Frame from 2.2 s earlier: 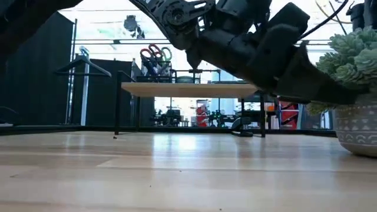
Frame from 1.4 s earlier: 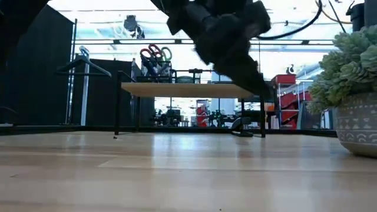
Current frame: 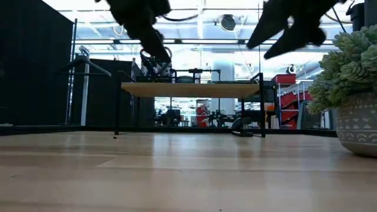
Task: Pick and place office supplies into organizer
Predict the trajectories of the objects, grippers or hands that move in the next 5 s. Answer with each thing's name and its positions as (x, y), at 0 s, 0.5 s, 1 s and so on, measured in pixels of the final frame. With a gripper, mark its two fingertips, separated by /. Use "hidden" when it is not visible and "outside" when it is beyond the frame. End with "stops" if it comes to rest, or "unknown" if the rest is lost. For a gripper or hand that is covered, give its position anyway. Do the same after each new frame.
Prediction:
black stapler: (242, 127) (242, 127) (242, 127) (242, 127) (242, 127) (242, 127) (238, 127) (223, 127) (211, 126) (224, 122) (271, 122)
left gripper: (170, 61)/(167, 62) (164, 56)/(161, 63) (163, 57)/(158, 66) stops
right gripper: (247, 47)/(265, 58) (223, 89)/(242, 93) (225, 106)/(246, 108) (227, 110)/(249, 112) (229, 118)/(251, 118) (230, 120)/(250, 121) (230, 121)/(245, 121) (219, 121)/(232, 122) (210, 119)/(222, 121) (226, 114)/(237, 117) (276, 112)/(287, 115)

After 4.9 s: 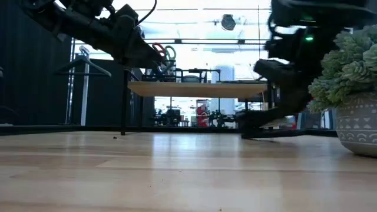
black stapler: (263, 122) (306, 118) (311, 109) (314, 104) (306, 116) (300, 126) stops
left gripper: (164, 58)/(158, 68) (163, 58)/(158, 67) (163, 58)/(158, 67) (163, 58)/(158, 67) (163, 59)/(158, 68) (163, 59)/(157, 69) (163, 59)/(157, 69) (163, 59)/(157, 69) (164, 59)/(158, 68) (149, 58)/(143, 65) (143, 63)/(138, 70)
right gripper: (268, 112)/(279, 116) (309, 108)/(320, 111) (315, 99)/(325, 102) (318, 95)/(328, 98) (306, 109)/(316, 111) (294, 121)/(308, 122) (288, 116)/(309, 117) (284, 90)/(299, 92) (245, 45)/(256, 51) (223, 50)/(231, 54) (226, 68)/(230, 73)

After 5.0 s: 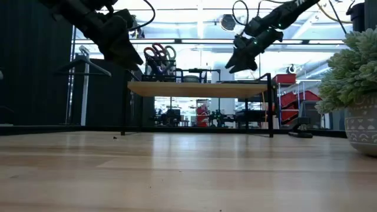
black calculator: (237, 82) (237, 82) (237, 82) (236, 82) (233, 78) (227, 61) (221, 43) (218, 28) (244, 62) (281, 99) (302, 112)
left gripper: (143, 63)/(138, 70) (143, 63)/(138, 70) (143, 63)/(138, 70) (143, 63)/(138, 70) (143, 63)/(138, 70) (143, 60)/(138, 67) (142, 58)/(137, 65) (140, 51)/(134, 58) (136, 46)/(131, 53) stops
right gripper: (226, 68)/(230, 73) (228, 76)/(233, 79) (229, 82)/(236, 84) (227, 82)/(234, 84) (227, 77)/(232, 79) (220, 56)/(225, 60) (213, 36)/(219, 40) (207, 19)/(213, 23) (227, 52)/(235, 51) (261, 85)/(267, 80) (280, 99)/(286, 95)

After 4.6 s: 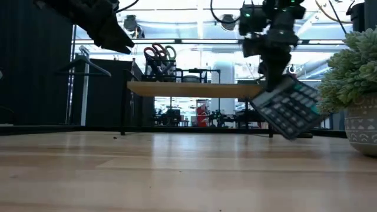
black calculator: (289, 107) (305, 114) (322, 121) (338, 128) (339, 129) (340, 129) (341, 130) stops
right gripper: (268, 91)/(274, 86) (283, 101)/(289, 97) (297, 111)/(303, 108) (312, 122)/(318, 120) (313, 124)/(319, 120) (314, 126)/(321, 121) (307, 116)/(312, 112) (298, 104)/(302, 101) (290, 105)/(296, 108) (282, 108)/(285, 110) (283, 100)/(286, 102)

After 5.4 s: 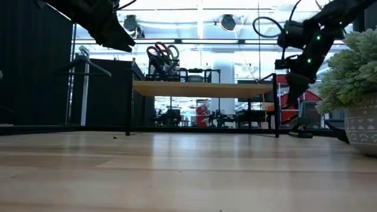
left gripper: (135, 44)/(131, 52) (135, 44)/(131, 52) (135, 44)/(131, 52) (135, 44)/(131, 52) (137, 41)/(133, 49) (141, 37)/(135, 44) stops
right gripper: (286, 104)/(289, 106) (292, 120)/(295, 122) (289, 120)/(292, 122) (287, 113)/(290, 115) (278, 67)/(280, 71) (236, 33)/(238, 41) (202, 12)/(206, 23) (190, 36)/(197, 44) (188, 66)/(196, 70) (188, 77)/(200, 78) (187, 81)/(198, 81)

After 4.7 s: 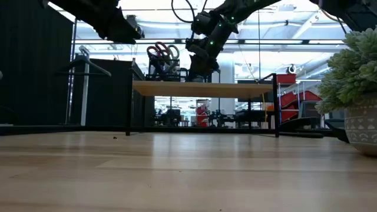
small green ceramic bowl: (196, 80) (196, 79) (199, 72) (206, 41) (224, 23) (251, 59) (289, 115) (299, 132) (304, 132) stops
right gripper: (187, 81)/(201, 81) (187, 81)/(196, 82) (190, 75)/(196, 75) (196, 41)/(203, 40) (217, 21)/(226, 19) (245, 63)/(253, 57) (281, 121)/(289, 115) (289, 138)/(297, 132) (284, 129)/(297, 119) (229, 74)/(241, 72) (198, 39)/(211, 45)

